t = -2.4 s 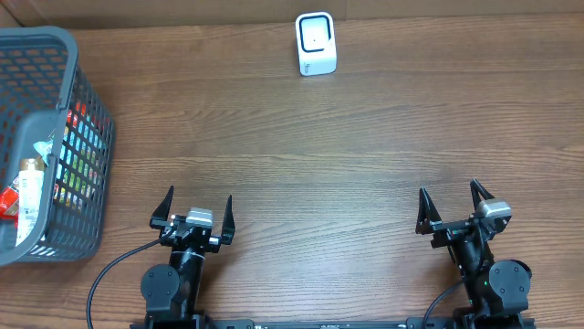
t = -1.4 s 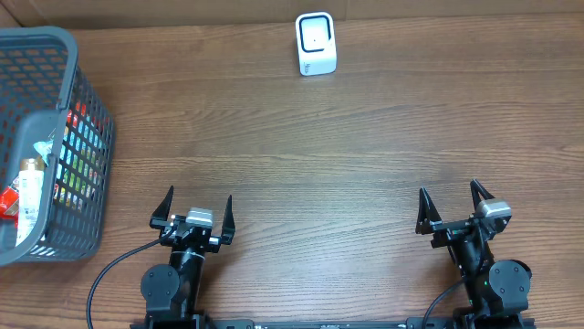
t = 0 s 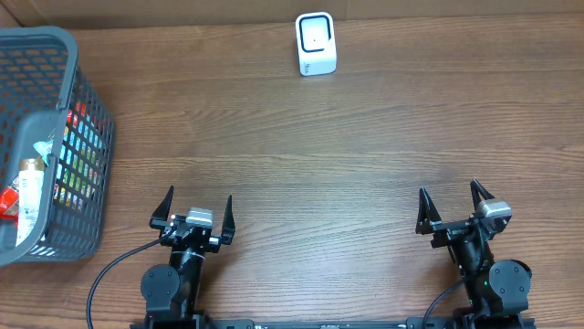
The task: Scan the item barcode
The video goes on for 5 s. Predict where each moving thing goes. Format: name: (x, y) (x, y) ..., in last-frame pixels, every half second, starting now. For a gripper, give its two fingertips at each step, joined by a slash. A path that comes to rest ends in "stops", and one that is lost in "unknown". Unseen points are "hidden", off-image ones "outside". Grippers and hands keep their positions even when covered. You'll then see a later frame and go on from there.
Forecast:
white tube with gold cap: (29, 203) (29, 203) (29, 203) hidden hidden (29, 203) (29, 203) (29, 203) (29, 203) hidden (20, 186)
left gripper: (172, 186)/(230, 195) (172, 185)/(230, 194) (155, 163)/(221, 173) (132, 112)/(178, 135) (110, 61)/(135, 98) outside (26, 146)/(44, 163) (26, 159)/(49, 167) (23, 172)/(46, 174) (25, 175)/(41, 176) (7, 156)/(21, 161)
right gripper: (422, 187)/(474, 179) (421, 187)/(472, 179) (419, 183)/(472, 168) (408, 149)/(445, 150) (397, 115)/(419, 132) (390, 97)/(403, 122) (387, 106)/(401, 129) (385, 113)/(399, 132) stops

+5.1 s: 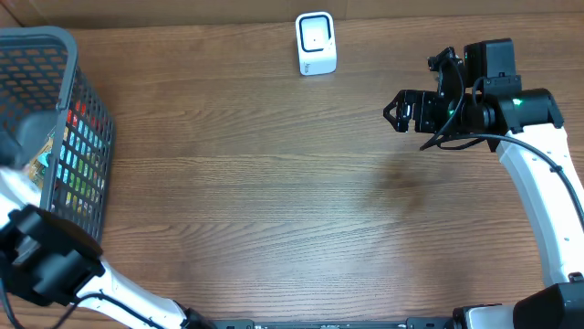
white tube with gold cap: (20, 186) (53, 110) (209, 146) (281, 172) (292, 177) stops
green snack pouch: (78, 183) (78, 183) (78, 183) (78, 183) (78, 183) hidden (78, 183) (78, 183) (67, 175) (43, 158) (18, 142)
teal packet: (70, 153) (70, 153) (70, 153) (70, 153) (70, 153) (70, 153) (70, 153) (70, 153) (72, 154) (75, 158) (78, 162)
left gripper: (2, 152)/(16, 157) (32, 90)/(46, 84) (194, 121)/(210, 117) (270, 146)/(292, 144) (278, 91)/(290, 110) (185, 13)/(193, 48) outside (38, 168)/(60, 183) (35, 163)/(53, 176) (22, 148)/(39, 160) (9, 133)/(24, 144)

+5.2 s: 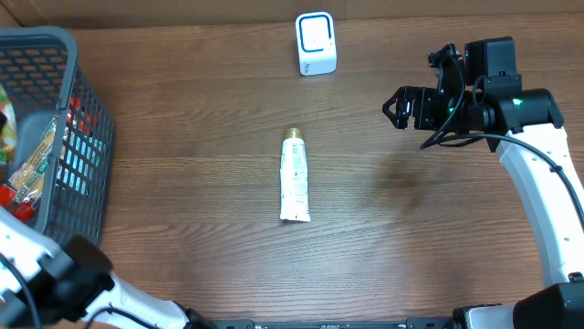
green snack pouch: (3, 124) (129, 133) (225, 156) (247, 180) stops
teal packet: (79, 165) (79, 168) (79, 170) (79, 170) (79, 170) (79, 170) (79, 170) (79, 170) (79, 170) (79, 170) (5, 71)
left gripper: (0, 117)/(5, 122) (123, 128)/(136, 127) (216, 153)/(235, 148) (230, 172)/(256, 166) (174, 97)/(197, 112) outside (29, 143)/(49, 154) (35, 145)/(54, 159) (45, 149)/(61, 168) (51, 157)/(60, 167) outside

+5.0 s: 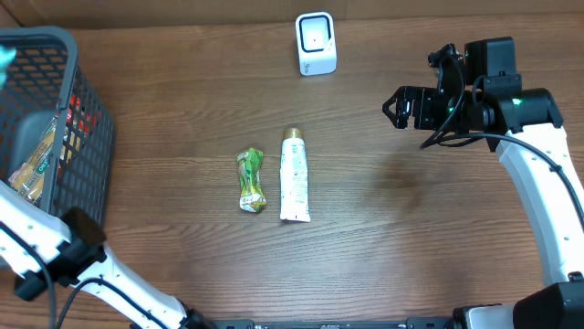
teal packet: (0, 64) (136, 58) (260, 136) (334, 183) stops
spaghetti pack with orange ends: (47, 161) (47, 161) (47, 161) (47, 161) (47, 161) (47, 161) (47, 161) (47, 161) (39, 165) (15, 146) (50, 94)
left gripper: outside (120, 49)/(130, 59) (246, 120)/(268, 123) (259, 144)/(285, 147) (103, 97)/(120, 111) (8, 86)/(23, 103) (15, 124)/(35, 135) (29, 146)/(56, 154) (26, 149)/(52, 155) (9, 136)/(24, 133) (36, 92)/(55, 86)

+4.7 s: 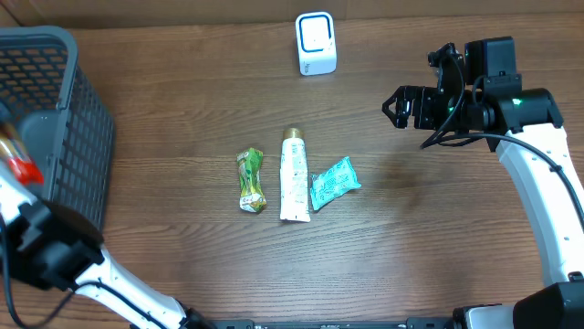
spaghetti pack with orange ends: (4, 133) (80, 69) (288, 108) (384, 157) (383, 161) (382, 166) stops
left gripper: (0, 126)/(9, 119) (60, 69)/(86, 64) (276, 95)/(303, 97) (372, 143)/(398, 146) (323, 83)/(343, 94) (274, 23)/(288, 42) (252, 20)/(264, 45) (262, 39)/(272, 74) (347, 80)/(356, 134) (321, 90)/(337, 120) (295, 99)/(318, 106)
right gripper: (383, 107)/(398, 126) (383, 107)/(398, 126) (452, 93)/(463, 109) (485, 101)/(498, 118) (437, 115)/(447, 132) (389, 129)/(395, 145) (375, 133)/(376, 152) (387, 128)/(387, 147) (456, 106)/(462, 113) stops

